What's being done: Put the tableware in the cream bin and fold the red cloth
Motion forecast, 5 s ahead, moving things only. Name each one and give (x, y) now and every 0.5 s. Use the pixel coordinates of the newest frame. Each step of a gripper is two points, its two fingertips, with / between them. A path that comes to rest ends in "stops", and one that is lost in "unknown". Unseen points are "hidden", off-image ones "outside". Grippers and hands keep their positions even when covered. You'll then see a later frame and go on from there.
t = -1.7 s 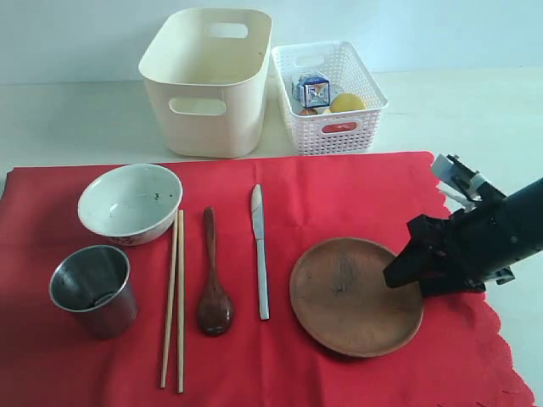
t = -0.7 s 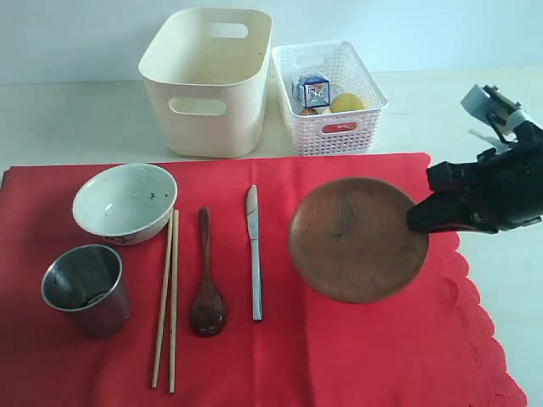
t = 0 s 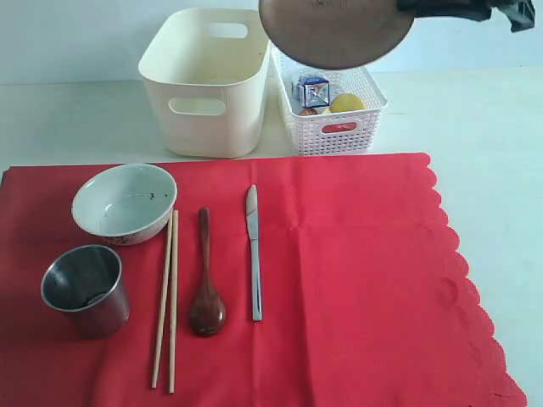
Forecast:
brown wooden plate: (337, 10) (277, 9) (217, 8) (212, 48) (207, 88) (204, 112) stops
right gripper: (398, 3)/(402, 14) (330, 4)/(334, 14) (262, 5)/(266, 14) (259, 14)/(267, 24) (255, 22)/(268, 33) (255, 23)/(271, 34) (258, 16)/(276, 28) outside outside (387, 19)/(411, 19) outside

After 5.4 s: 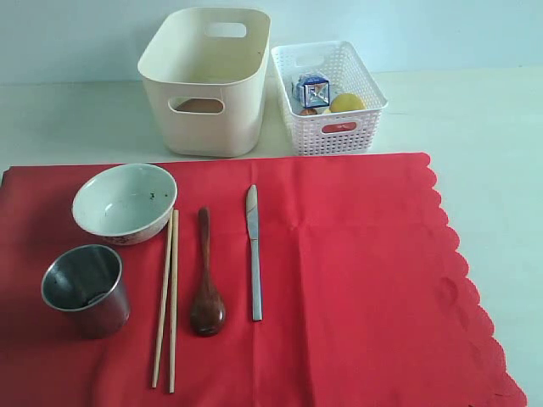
left gripper: outside outside outside outside outside outside outside outside (66, 190)/(20, 206) (95, 202)/(57, 213) (96, 208)/(77, 214)

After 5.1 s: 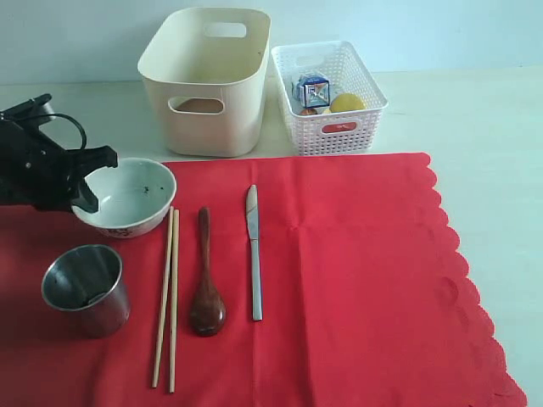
white ceramic bowl: (124, 198) (110, 139) (102, 64) (117, 10) (152, 10) (195, 31) (208, 49) (211, 98) stops
left gripper: (96, 209)/(82, 214) (81, 155)/(70, 160) (75, 82)/(64, 87) (93, 24)/(82, 29) (130, 23)/(119, 28) (172, 48)/(161, 52) (185, 61)/(172, 67) (171, 28)/(141, 30) outside (125, 9)/(101, 14) (96, 91)/(69, 95)

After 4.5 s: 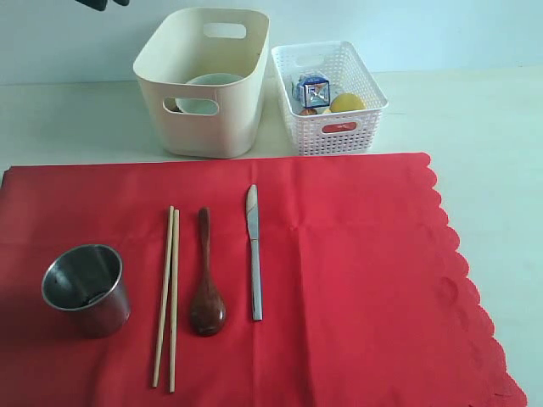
steel cup: (86, 291) (86, 291) (86, 291) (86, 291) (86, 291) (86, 291) (86, 291) (92, 288) (94, 261) (106, 195) (129, 113)
left gripper: (126, 3)/(103, 8) (98, 86)/(71, 90) (66, 183)/(37, 184) (63, 234)/(38, 231) (69, 257)/(48, 253) (77, 262)/(55, 260) (85, 279)/(64, 281) (90, 285)/(73, 292) (90, 259)/(74, 267) (102, 194)/(88, 201) (126, 113)/(113, 120)

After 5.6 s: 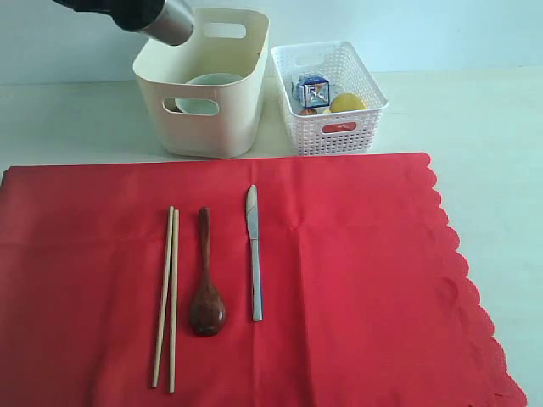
steel cup: (156, 14) (191, 46) (207, 69) (213, 87) (208, 90) stops
left gripper: (154, 16)/(143, 23) (190, 48)/(179, 55) (197, 50)/(180, 53) (191, 35)/(167, 35) (160, 11)/(134, 13) (130, 16)/(100, 19) (103, 117)/(70, 119) (154, 241)/(121, 236) (178, 264)/(153, 261) (184, 282)/(154, 279) (179, 279)/(163, 276)

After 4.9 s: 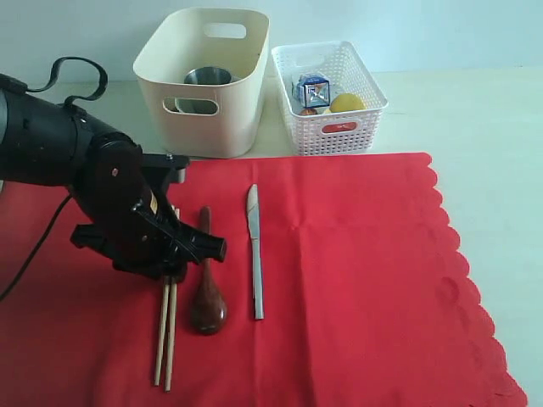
wooden chopstick: (165, 295) (160, 283) (137, 227) (85, 110) (100, 19) (159, 11) (190, 34) (193, 46) stops
wooden chopstick: (173, 299) (162, 287) (139, 231) (88, 113) (102, 21) (161, 12) (191, 36) (203, 46) (219, 47) stops
left gripper: (180, 282)/(163, 279) (174, 269)/(165, 266) (153, 215)/(143, 213) (96, 102)/(86, 100) outside outside (194, 8)/(185, 10) (196, 19)/(186, 20) outside outside (152, 4)/(112, 3)

